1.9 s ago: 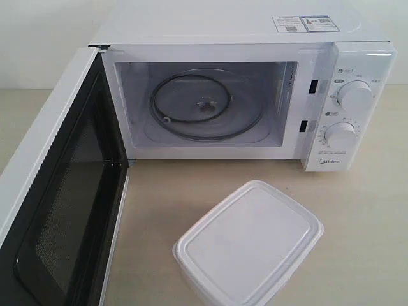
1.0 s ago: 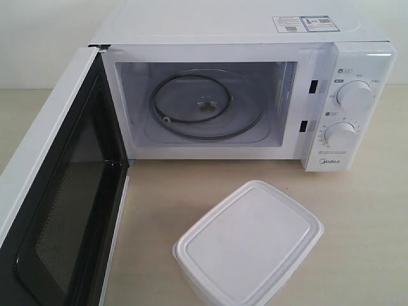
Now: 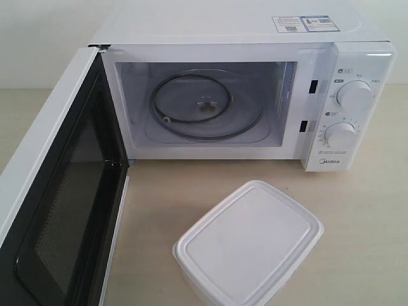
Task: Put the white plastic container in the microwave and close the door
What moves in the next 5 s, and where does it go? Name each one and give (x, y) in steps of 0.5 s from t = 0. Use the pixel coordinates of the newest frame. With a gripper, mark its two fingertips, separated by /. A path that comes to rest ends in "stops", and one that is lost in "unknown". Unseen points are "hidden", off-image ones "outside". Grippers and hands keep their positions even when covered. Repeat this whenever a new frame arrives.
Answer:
robot's right gripper: outside outside outside outside outside outside outside (311, 164)/(312, 164) (300, 224)/(301, 224) (295, 265)/(295, 265) (303, 257)/(303, 257)

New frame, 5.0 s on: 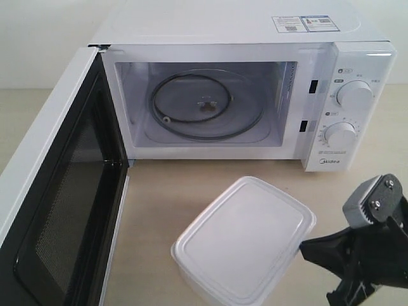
white plastic container: (242, 244) (236, 243) (230, 241) (219, 234) stops
robot's right gripper: (303, 251)/(303, 251) (302, 225)/(302, 225) (285, 250)/(285, 250) (272, 207)/(273, 207) (275, 213)/(275, 213) (279, 212)/(279, 212) (283, 248)/(284, 248) (276, 229)/(284, 240) (255, 224)/(275, 241) (252, 226)/(270, 242) (249, 222)/(267, 237)

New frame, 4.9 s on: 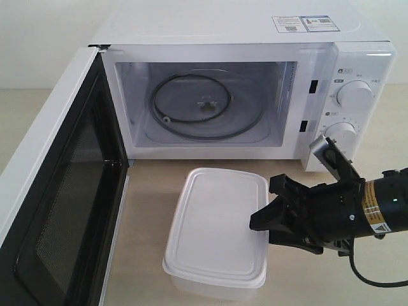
white plastic container: (217, 234) (214, 234) (210, 223) (202, 190) (202, 152) (211, 126) (213, 106) (216, 99) (224, 105) (227, 106) (227, 106)
robot's right gripper: (249, 221)/(267, 236) (254, 229)/(262, 236) (250, 230)/(254, 234) (252, 176)/(255, 180) (237, 158)/(240, 163) (237, 148)/(239, 154) (220, 107)/(221, 112) (225, 105)/(226, 111) (229, 91)/(236, 121) (244, 102)/(247, 113) (225, 141)/(225, 141)

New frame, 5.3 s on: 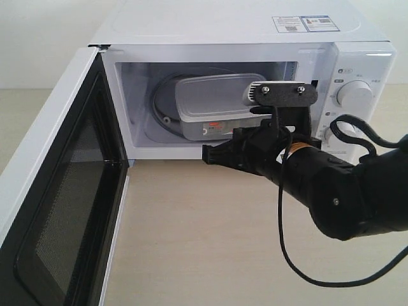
robot's right gripper: (235, 136)/(235, 136) (235, 148)/(235, 148) (214, 129)/(215, 129) (208, 142)/(208, 142) (237, 156)/(237, 156) (289, 141)/(289, 141) (396, 106)/(396, 106) outside outside outside outside

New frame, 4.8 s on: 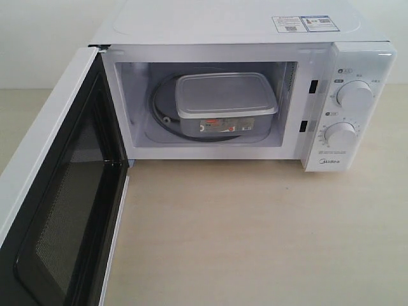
white microwave door: (65, 194) (65, 194) (65, 194) (65, 194) (70, 197) (119, 196) (195, 175) (219, 138) (221, 127) (220, 123) (218, 120)
robot's left gripper: outside outside outside outside (13, 197)/(15, 198) (83, 183)/(85, 184) (166, 131)/(168, 131) (186, 110)/(188, 111) (183, 102)/(185, 102) (180, 95)/(182, 96) (182, 103)/(185, 104)
robot's right gripper: outside outside outside outside outside outside outside outside (390, 59)/(391, 59) (362, 84)/(362, 84) (351, 131)/(351, 131)

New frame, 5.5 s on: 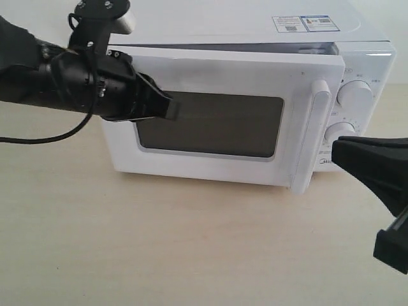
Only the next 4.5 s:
white microwave door: (216, 117) (216, 117) (216, 117) (213, 114) (212, 112) (211, 111) (209, 109) stops
robot's left gripper: (172, 104)/(174, 104) (109, 111)/(112, 112) (29, 136)/(32, 137) outside outside outside outside outside stops
robot's right gripper: (333, 148)/(333, 148) (298, 111)/(299, 111) (297, 75)/(297, 75) (292, 75)/(292, 75) (286, 78)/(286, 78) (289, 76)/(289, 76) (294, 72)/(294, 72) (329, 69)/(330, 69) (380, 64)/(380, 64) (379, 64)/(380, 64)

